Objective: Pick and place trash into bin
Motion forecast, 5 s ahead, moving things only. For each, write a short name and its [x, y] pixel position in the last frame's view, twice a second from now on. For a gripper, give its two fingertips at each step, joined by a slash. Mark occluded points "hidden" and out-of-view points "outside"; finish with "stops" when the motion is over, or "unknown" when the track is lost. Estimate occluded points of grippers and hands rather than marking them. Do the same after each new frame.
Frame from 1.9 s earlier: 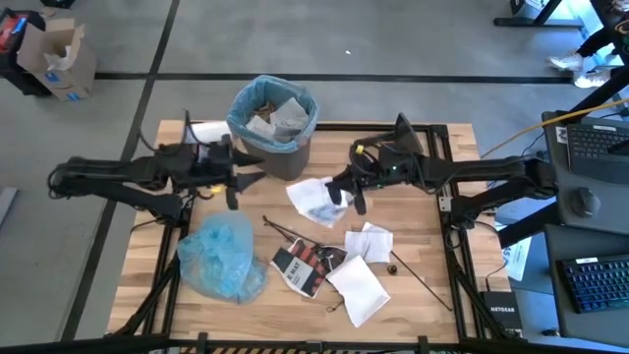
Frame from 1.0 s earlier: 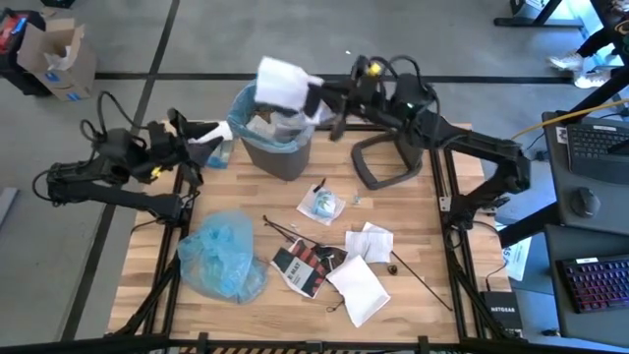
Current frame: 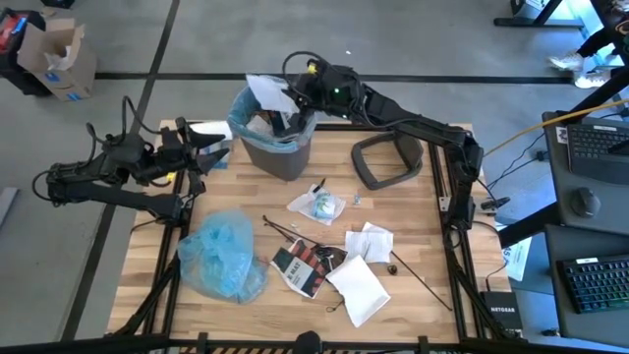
large white paper sheet: [271, 94] [274, 100] [278, 105] [280, 110] [277, 118] hidden [282, 117] stops
dark printed packaging: [289, 118] [293, 111] [297, 105] [300, 99] [300, 98] [296, 104] stops
robot's left gripper: [230, 139]/[234, 150] [234, 141]/[237, 152] [246, 114]/[253, 124] [276, 88]/[284, 96] [290, 97]/[297, 103] [284, 121]/[291, 127] [281, 116]/[288, 122] [288, 82]/[295, 89] [290, 97]/[297, 105] [289, 83]/[296, 90] [292, 91]/[299, 98]
robot's right gripper: [284, 90]/[284, 90] [286, 82]/[293, 71] [300, 90]/[308, 79] [306, 89]/[314, 79] [311, 98]/[319, 87] [311, 106]/[318, 95] [311, 107]/[318, 96] [311, 107]/[318, 96] [311, 111]/[318, 100] stops

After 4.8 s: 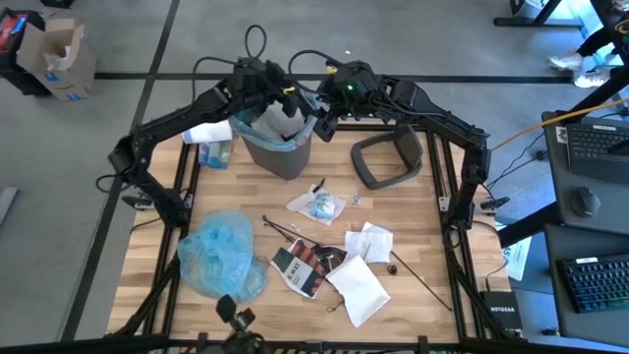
blue and clear plastic wrapper: [322, 204] [322, 204] [322, 204] [322, 204] [321, 203] [318, 203] [316, 203] [301, 163] [287, 118] [284, 104] [266, 128]
robot's left gripper: [292, 81]/[299, 88] [291, 106]/[297, 114] [281, 92]/[287, 101] [250, 146]/[255, 154] [244, 164]/[249, 172] [245, 164]/[249, 173] [245, 163]/[249, 173] [244, 162]/[247, 172] [243, 156]/[247, 167] stops
robot's right gripper: [311, 111]/[317, 100] [312, 112]/[319, 101] [319, 133]/[325, 122] [330, 184]/[331, 172] [333, 214]/[337, 206] [328, 214]/[334, 210] [319, 209]/[322, 207] [308, 194]/[308, 194] [294, 122]/[294, 122] [289, 108]/[293, 101] [324, 155]/[331, 139]

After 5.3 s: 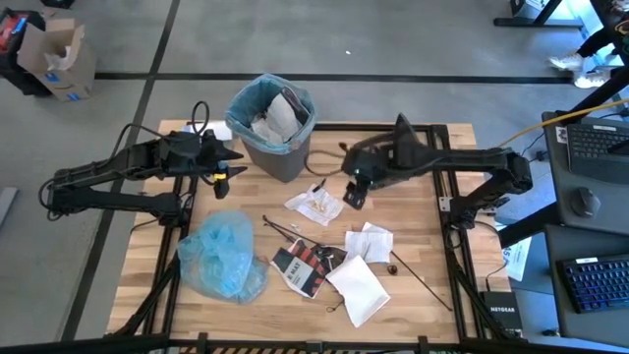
robot's right gripper: [348, 187]/[355, 175] [355, 201]/[362, 196] [356, 199]/[362, 196] [357, 200]/[357, 200] [312, 161]/[312, 161] [292, 110]/[292, 110] [290, 114]/[298, 104] [318, 171]/[323, 158] [322, 188]/[324, 177] [319, 193]/[321, 183] [322, 187]/[322, 187]

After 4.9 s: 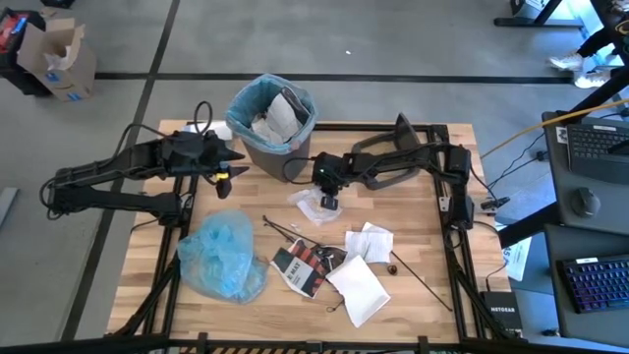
small white paper strip: [301, 196] [300, 190] [300, 189] [300, 189] [300, 189] [300, 189] [300, 188] [300, 184] stops
crumpled white receipt: [318, 206] [315, 203] [314, 203] [314, 203] [314, 203] [314, 203] [315, 202] [317, 199] [318, 193] stops
robot's right gripper: [322, 189]/[323, 187] [318, 180]/[318, 180] [281, 122]/[281, 121] [278, 117]/[282, 109] [314, 168]/[316, 155] [317, 206]/[315, 196] [315, 213]/[312, 204] [318, 206]/[317, 200] [315, 194]/[315, 194] [281, 147]/[281, 147] [273, 102]/[274, 99]

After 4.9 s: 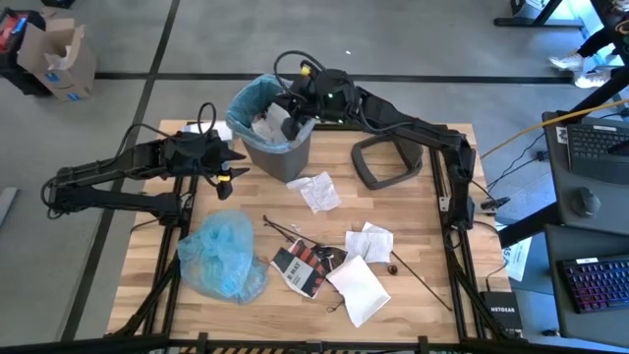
crumpled white receipt: [319, 193] [319, 193] [319, 193] [319, 193] [319, 193] [319, 192] [318, 192] hidden hidden [271, 102] [272, 108]
robot's right gripper: [274, 99]/[274, 98] [285, 112]/[293, 98] [309, 152]/[314, 136] [305, 186]/[310, 172] [321, 212]/[324, 197] [321, 214]/[323, 199] [325, 204]/[325, 204] [327, 206]/[327, 206] [293, 154]/[293, 154] [277, 108]/[278, 105] [300, 134]/[306, 116]

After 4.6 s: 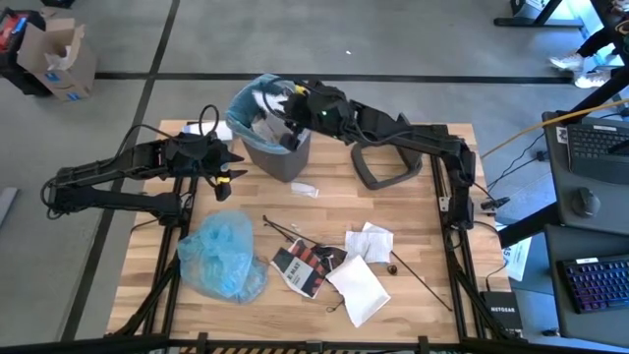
small white paper strip: [305, 189] [305, 189] [305, 189] [305, 189] [309, 188] [316, 182] [291, 126] [287, 121] [289, 128] stops
crumpled white receipt: [271, 102] [273, 109] [274, 116] stops
robot's left gripper: [243, 160]/[247, 170] [243, 160]/[247, 170] [243, 161]/[246, 171] [242, 161]/[245, 171] [242, 161]/[245, 171] [243, 161]/[246, 171] [244, 159]/[247, 170] [244, 160]/[247, 170] [243, 160]/[246, 171] [247, 171]/[249, 182] [264, 184]/[266, 194]
robot's right gripper: [276, 110]/[279, 104] [308, 149]/[312, 131] [318, 192]/[321, 179] [309, 187]/[316, 179] [312, 192]/[313, 189] [323, 181]/[323, 181] [302, 127]/[302, 127] [291, 109]/[296, 102] [305, 171]/[311, 153] [313, 211]/[317, 199] [352, 245]/[354, 232]

